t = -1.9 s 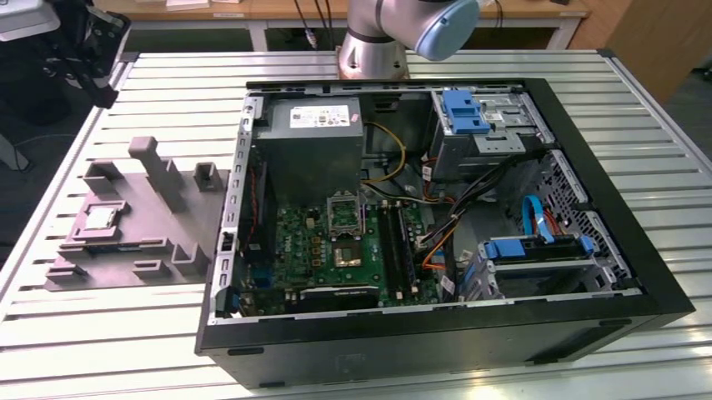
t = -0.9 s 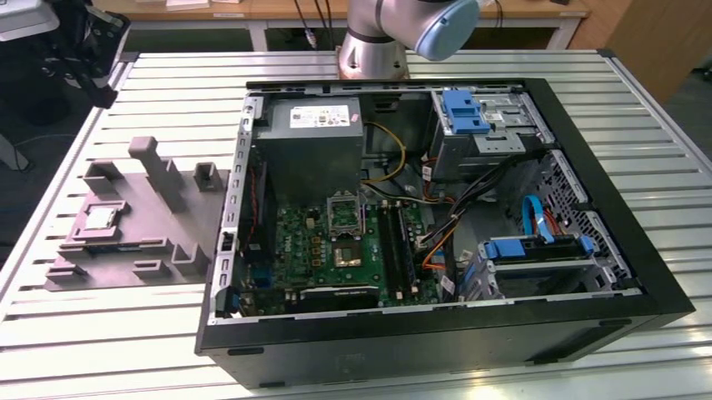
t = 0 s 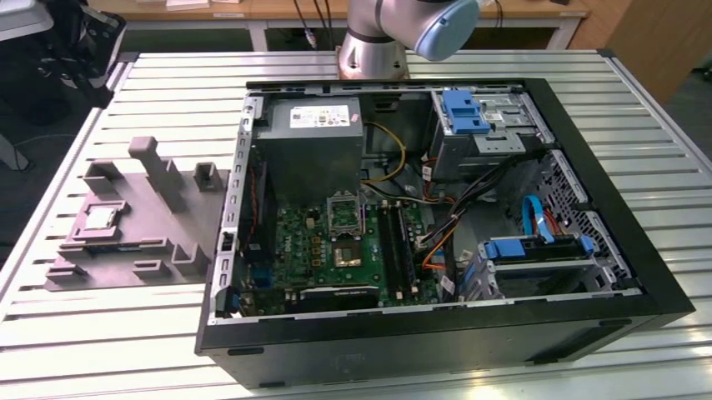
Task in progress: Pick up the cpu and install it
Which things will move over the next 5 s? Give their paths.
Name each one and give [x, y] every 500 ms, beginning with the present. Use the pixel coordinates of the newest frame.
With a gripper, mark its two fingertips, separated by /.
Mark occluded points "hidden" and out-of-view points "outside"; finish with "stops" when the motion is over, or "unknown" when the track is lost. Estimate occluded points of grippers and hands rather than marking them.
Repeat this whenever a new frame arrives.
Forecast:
gripper: [105, 108]/[104, 108] [102, 108]/[102, 108] [101, 108]/[100, 108] [98, 109]/[98, 109] [95, 109]/[94, 109] [91, 109]/[90, 109] [88, 107]/[88, 107] [87, 107]/[87, 107] [87, 107]/[87, 107] [86, 107]/[86, 107] [79, 108]/[79, 108]

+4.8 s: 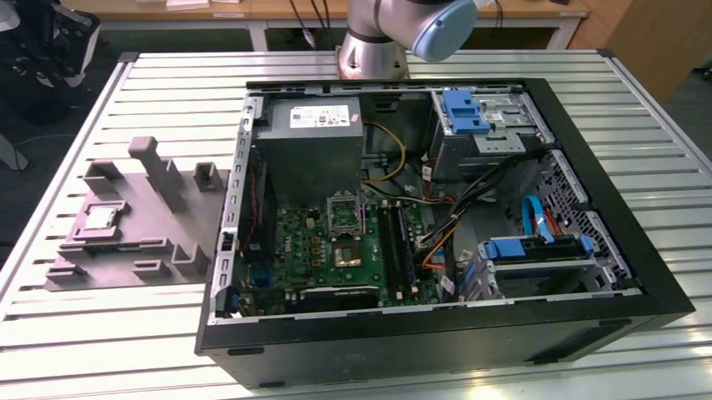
gripper: [82, 108]/[82, 108] [72, 109]/[72, 109] [58, 110]/[57, 110] [55, 110]/[55, 110] [55, 110]/[54, 110] [53, 110]/[53, 110] [52, 111]/[52, 111] [51, 111]/[51, 111] [50, 111]/[49, 111] stops

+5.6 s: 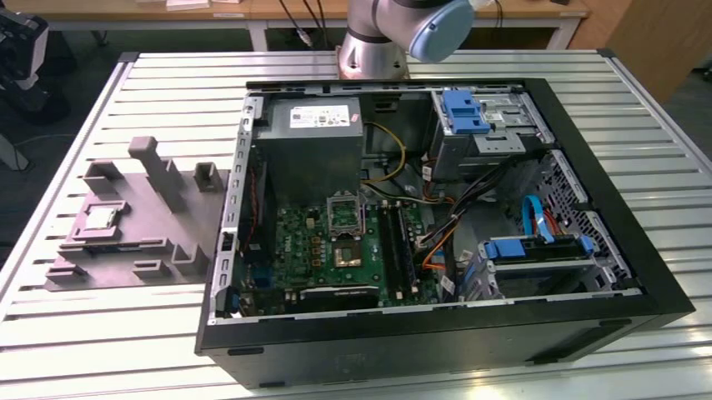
gripper: [39, 111]/[39, 111] [35, 111]/[34, 112] [28, 112]/[28, 112] [18, 112]/[17, 112] [9, 113]/[8, 113] [3, 113]/[3, 113] outside outside [1, 113]/outside [11, 113]/outside [18, 111]/outside

